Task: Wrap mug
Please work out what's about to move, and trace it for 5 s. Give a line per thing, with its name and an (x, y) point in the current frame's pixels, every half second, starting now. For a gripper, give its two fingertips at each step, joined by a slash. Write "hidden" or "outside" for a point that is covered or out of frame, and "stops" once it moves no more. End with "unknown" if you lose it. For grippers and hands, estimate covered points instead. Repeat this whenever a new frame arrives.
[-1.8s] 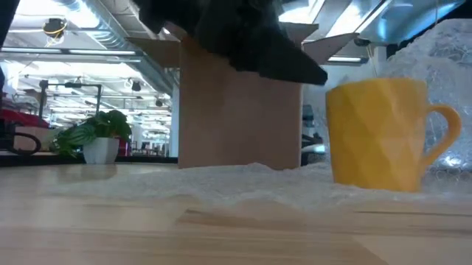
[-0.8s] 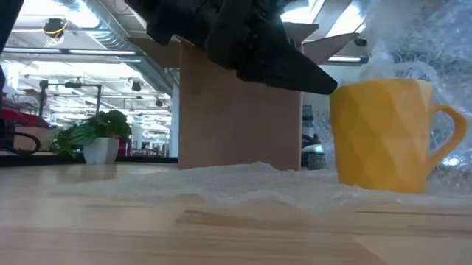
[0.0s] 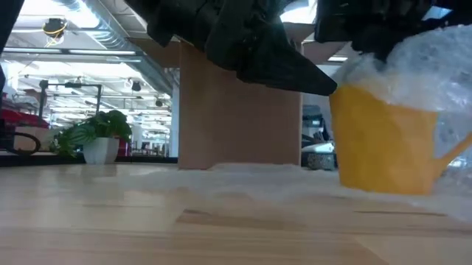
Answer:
yellow mug: (392, 137) (389, 136) (392, 136) (392, 136) (392, 136) (392, 136) (392, 136) (392, 136) (392, 136) (394, 135) (409, 135)
bubble wrap sheet: (358, 147) (358, 147) (358, 147) (360, 142) (362, 139) (363, 136) (363, 136) (362, 138) (359, 145) (361, 147) (365, 149)
left gripper: (336, 89)/(333, 85) (335, 89)/(332, 85) (336, 89)/(333, 85) (336, 89)/(333, 85) (335, 89)/(332, 85) (335, 89)/(332, 85) (335, 89)/(332, 85) (335, 89)/(332, 85) (335, 89)/(332, 85) (339, 85)/(336, 81) (356, 83)/(353, 79)
right gripper: (376, 77)/(384, 77) (371, 79)/(379, 79) (377, 74)/(388, 74) (392, 52)/(406, 52) (406, 33)/(422, 33) (417, 18)/(435, 18) (418, 17)/(436, 17) (413, 28)/(427, 28) (392, 62)/(403, 62) (376, 83)/(386, 83) (367, 88)/(377, 89)

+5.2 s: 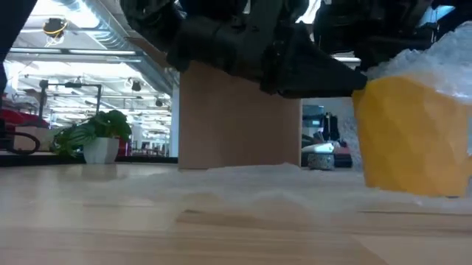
yellow mug: (418, 135) (416, 138) (416, 138) (416, 138) (416, 138) (413, 137) (411, 136) (410, 137) stops
bubble wrap sheet: (367, 151) (367, 152) (367, 152) (367, 152) (367, 152) (361, 157) (357, 161) stops
left gripper: (365, 84)/(362, 79) (340, 132)/(337, 127) (339, 149)/(336, 145) (339, 151)/(336, 146) (339, 151)/(336, 146) (339, 151)/(336, 146) (340, 148)/(337, 145) (350, 133)/(346, 135) (320, 136)/(317, 139) (264, 153)/(265, 153) (207, 169)/(213, 166)
right gripper: (364, 88)/(374, 90) (361, 92)/(370, 94) (358, 85)/(372, 92) (378, 69)/(389, 78) (390, 77)/(403, 82) (377, 83)/(392, 93) (367, 89)/(383, 102) stops

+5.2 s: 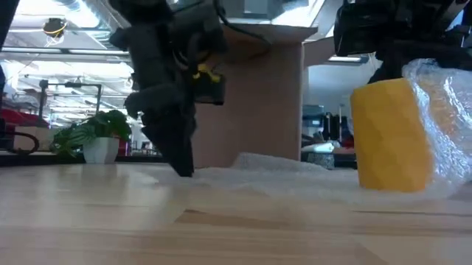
yellow mug: (407, 135) (406, 135) (404, 135) (403, 134) (401, 132) (396, 131) (392, 132) (391, 132) (389, 132) (391, 133) (392, 135)
bubble wrap sheet: (355, 158) (358, 149) (358, 148) (359, 147) (360, 146) (348, 130) (344, 110) (352, 106) (361, 109) (373, 118) (381, 125)
left gripper: (184, 175)/(192, 172) (213, 142)/(219, 139) (207, 150)/(216, 147) (208, 153)/(215, 150) (212, 154)/(217, 150) (246, 97)/(251, 92) (302, 39)/(306, 35) (351, 34)/(354, 29) (395, 48)/(398, 43) (389, 63)/(391, 58) (385, 75)/(386, 70)
right gripper: (368, 90)/(383, 105) (368, 90)/(383, 105) (367, 90)/(382, 105) (365, 89)/(380, 104) (363, 88)/(378, 103) (360, 84)/(374, 97) (360, 81)/(373, 93) (364, 79)/(377, 91) (370, 77)/(383, 88) (382, 70)/(396, 77) (388, 61)/(403, 66)

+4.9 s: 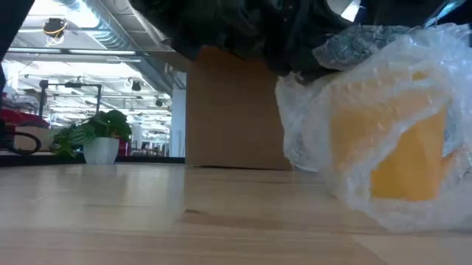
yellow mug: (392, 135) (392, 135) (392, 135) (392, 134) (389, 133) (391, 129) (402, 126) (411, 119) stops
bubble wrap sheet: (382, 125) (380, 125) (380, 124) (383, 121) (382, 119) (387, 118) (389, 116) (390, 114) stops
left gripper: (385, 75)/(386, 70) (385, 77)/(386, 71) (384, 77)/(386, 72) (380, 79)/(383, 73) (377, 79)/(380, 72) (373, 80)/(376, 69) (384, 62)/(374, 52) (373, 39)/(358, 40) (312, 70)/(312, 66) (277, 101)/(280, 96) (268, 114)/(260, 98)
right gripper: (391, 64)/(406, 69) (378, 51)/(394, 56) (378, 56)/(394, 61) (387, 70)/(401, 74) (387, 74)/(401, 77) (380, 74)/(393, 77) (388, 66)/(401, 70) (399, 60)/(412, 64) stops

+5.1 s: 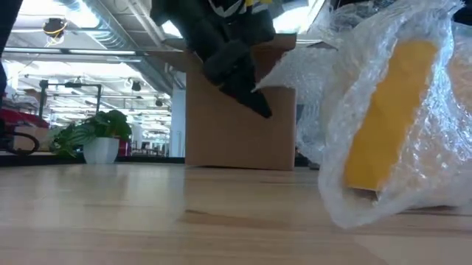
yellow mug: (411, 120) (411, 120) (412, 120) (408, 121) (396, 126) (388, 130) stops
bubble wrap sheet: (389, 111) (390, 110) (393, 110) (392, 111) (379, 116) (367, 120) stops
left gripper: (268, 116)/(256, 97) (289, 81)/(283, 70) (318, 46)/(313, 38) (343, 20)/(339, 15) (348, 11)/(342, 8) (321, 20)/(314, 17) (289, 40)/(284, 37) (276, 51)/(269, 48) (275, 62)/(270, 54) (282, 71)/(279, 65) (289, 81)/(288, 75)
right gripper: (399, 61)/(412, 65) (399, 61)/(412, 65) (399, 61)/(412, 65) (393, 63)/(406, 67) (375, 73)/(387, 78) (361, 82)/(373, 87) stops

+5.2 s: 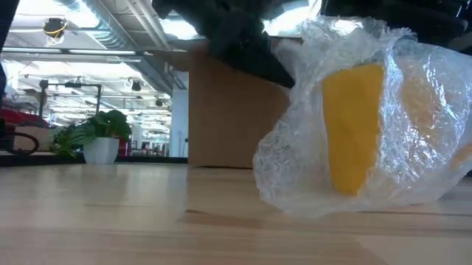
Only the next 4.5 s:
yellow mug: (385, 130) (385, 130) (382, 130) (385, 128) (389, 126) (391, 126) (392, 126) (392, 126) (394, 125) (396, 125)
bubble wrap sheet: (367, 121) (367, 118) (367, 118) (372, 116) (377, 115) (380, 116) (381, 120) (381, 118) (379, 115) (374, 117)
left gripper: (291, 85)/(292, 79) (319, 27)/(316, 21) (354, 16)/(351, 11) (363, 13)/(360, 8) (373, 9)/(370, 4) (390, 13)/(387, 7) (406, 28)/(403, 22) (406, 33)/(403, 27) (412, 23)/(406, 16) (419, 11)/(412, 5)
right gripper: (358, 82)/(371, 87) (358, 82)/(371, 87) (358, 80)/(370, 85) (380, 61)/(393, 65) (402, 42)/(416, 45) (422, 26)/(436, 28) (430, 18)/(445, 20) (427, 17)/(442, 19) (425, 20)/(440, 22) (420, 24)/(435, 26)

